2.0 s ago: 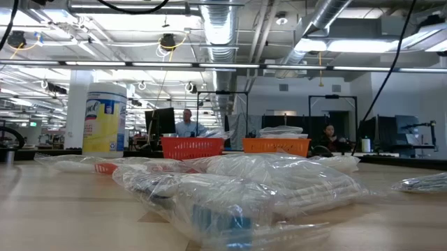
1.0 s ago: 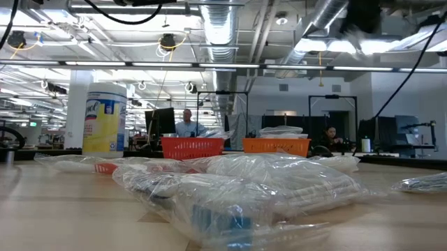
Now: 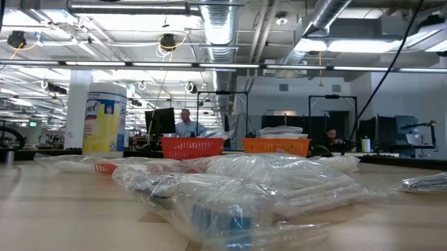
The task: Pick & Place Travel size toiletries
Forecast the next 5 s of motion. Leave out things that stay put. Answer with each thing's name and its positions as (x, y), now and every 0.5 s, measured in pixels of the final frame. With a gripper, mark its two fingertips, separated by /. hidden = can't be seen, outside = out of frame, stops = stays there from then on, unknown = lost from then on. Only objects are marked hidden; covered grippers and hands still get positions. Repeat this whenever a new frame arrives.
wrapped red and white toothbrush: (115, 166) (115, 166) (115, 166) (115, 166) (115, 166) (115, 166) (115, 166) (115, 166) (114, 166) (110, 165) (106, 164)
robot's right gripper: outside outside outside outside outside/(446, 75) (326, 63)/(322, 80) (265, 118)/(261, 122) (218, 130)/(218, 130) (200, 140)/(200, 140) (187, 171)/(187, 171) (195, 162)/(195, 162)

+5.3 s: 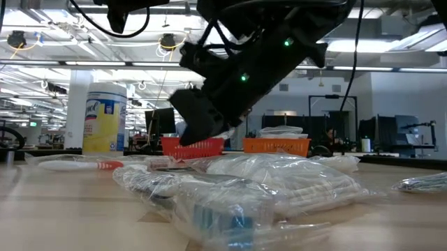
robot's left gripper: outside outside outside (169, 0)/(169, 0) (172, 7)/(172, 7) (172, 6)/(172, 6) (170, 13)/(170, 13) (158, 131)/(158, 131) (142, 166)/(142, 166) (152, 118)/(152, 118) (160, 110)/(160, 110)
robot's right gripper: (183, 141)/(183, 141) (208, 162)/(208, 162) (217, 159)/(217, 159) (188, 153)/(188, 153) (187, 171)/(187, 171) (173, 170)/(173, 170) (164, 138)/(164, 138) (160, 124)/(160, 124) (164, 130)/(164, 130) (181, 152)/(181, 152) (180, 169)/(180, 169)

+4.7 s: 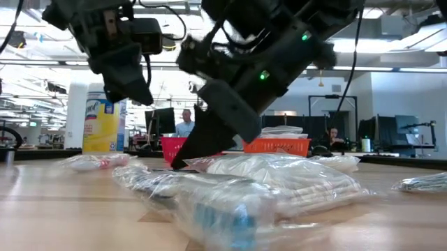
robot's left gripper: (152, 103)/(152, 103) (163, 109)/(163, 109) (172, 106)/(173, 106) (168, 147)/(168, 141) (166, 168)/(166, 167) (153, 165)/(153, 165) (152, 140)/(152, 140) (153, 149)/(153, 149) (148, 164)/(148, 164) (155, 152)/(155, 152) (152, 167)/(152, 167)
robot's right gripper: (175, 165)/(175, 165) (188, 161)/(188, 161) (184, 152)/(184, 152) (191, 167)/(191, 167) (191, 168)/(191, 168) (192, 145)/(192, 145) (171, 110)/(171, 110) (190, 107)/(190, 110) (187, 108)/(192, 118) (187, 121)/(192, 127) (188, 121)/(192, 128)

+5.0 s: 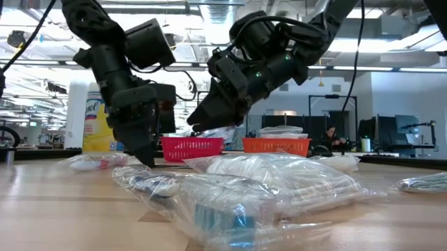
wrapped black comb: (180, 167) (180, 167) (178, 165) (179, 165) (179, 165) (180, 165) (188, 166) (196, 166) (198, 166) (198, 166) (205, 156)
robot's left gripper: (152, 167)/(152, 167) (150, 169)/(150, 169) (137, 177)/(137, 177) (138, 177)/(138, 177) (139, 177)/(139, 177) (145, 175)/(145, 175) (162, 182)/(162, 182) (168, 182)/(168, 182) (173, 181)/(173, 181) (174, 180)/(175, 180) (177, 176)/(177, 176)
robot's right gripper: (188, 121)/(192, 128) (185, 137)/(191, 142) (185, 135)/(190, 141) (185, 136)/(192, 142) (190, 141)/(199, 148) (196, 148)/(204, 154) (200, 152)/(208, 158) (208, 159)/(215, 165) (208, 156)/(213, 165) (206, 157)/(210, 163) (213, 164)/(214, 165)

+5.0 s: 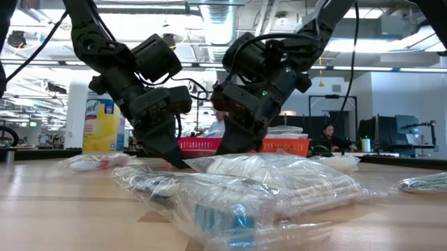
wrapped black comb: (205, 156) (195, 144) (208, 52) hidden hidden hidden hidden hidden hidden hidden hidden
robot's left gripper: (177, 176)/(177, 176) (174, 49)/(174, 49) outside outside (157, 4)/(157, 4) (165, 14)/(165, 14) (161, 4)/(161, 3) outside outside outside (181, 20)/(181, 20)
robot's right gripper: (213, 164)/(214, 165) (204, 148)/(205, 148) (221, 60)/(221, 60) outside outside outside outside outside outside outside/(420, 12) outside/(324, 7)

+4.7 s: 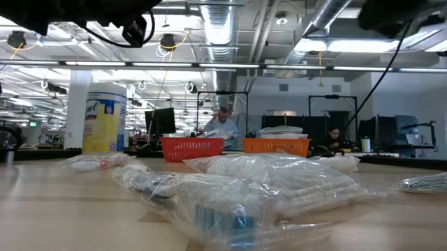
white vanity pack: (330, 165) (330, 165) (330, 165) (330, 165) (330, 165) (330, 165) (330, 165) (330, 165) (322, 156) (312, 145) (302, 134)
robot's left gripper: outside (197, 28)/(197, 28) (233, 102)/(233, 102) (248, 134)/(248, 134) (254, 142)/(254, 142) (262, 130)/(263, 130) stops
robot's right gripper: (385, 1)/(367, 27) (306, 1)/(301, 9) (250, 38)/(250, 38) (263, 48)/(262, 48) (264, 55)/(264, 55) (265, 79)/(265, 79) (315, 104)/(315, 106) (341, 147)/(348, 154) (344, 176)/(352, 177) (345, 171)/(345, 171) (320, 116)/(320, 116)

